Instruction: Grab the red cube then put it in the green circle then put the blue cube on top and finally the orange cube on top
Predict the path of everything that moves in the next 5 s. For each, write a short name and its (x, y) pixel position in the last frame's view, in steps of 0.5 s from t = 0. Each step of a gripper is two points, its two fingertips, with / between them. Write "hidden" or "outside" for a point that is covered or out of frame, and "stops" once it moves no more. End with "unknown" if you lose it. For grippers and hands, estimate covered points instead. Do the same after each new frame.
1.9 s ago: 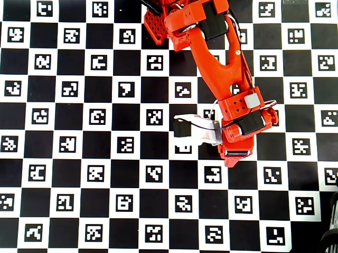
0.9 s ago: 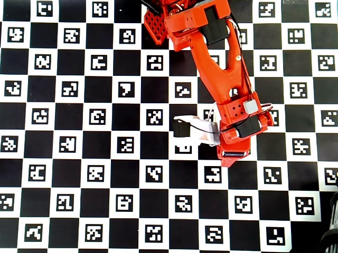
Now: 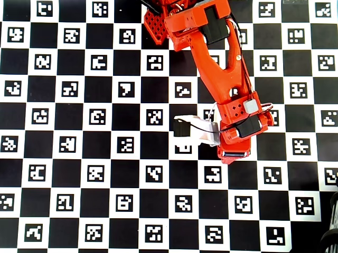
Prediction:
red robot gripper: (225, 139)/(226, 162) (224, 139)/(225, 153) (224, 138)/(225, 152) (224, 132)/(225, 147) (227, 117)/(228, 134) (240, 100)/(241, 118) (255, 96)/(256, 114) (257, 102)/(258, 120) (252, 102)/(253, 120) (242, 101)/(244, 117) (239, 104)/(241, 120)

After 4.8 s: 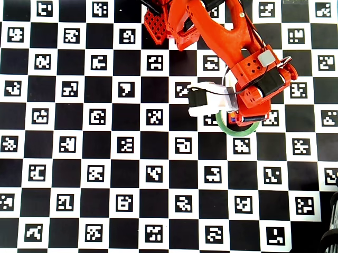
red robot gripper: (239, 103)/(240, 119) (240, 104)/(241, 120) (241, 105)/(243, 121) (242, 105)/(244, 121) (243, 105)/(244, 121) (242, 105)/(243, 121) (241, 104)/(243, 125) (242, 104)/(244, 134) (243, 99)/(245, 136) (210, 107)/(213, 129) (173, 117)/(176, 122)

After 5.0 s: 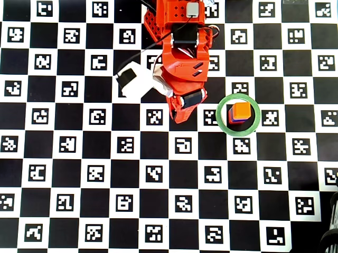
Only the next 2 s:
red robot gripper: (173, 117)/(176, 122) (169, 110)/(173, 112) (168, 103)/(173, 104) (171, 96)/(176, 97) (171, 93)/(176, 94)

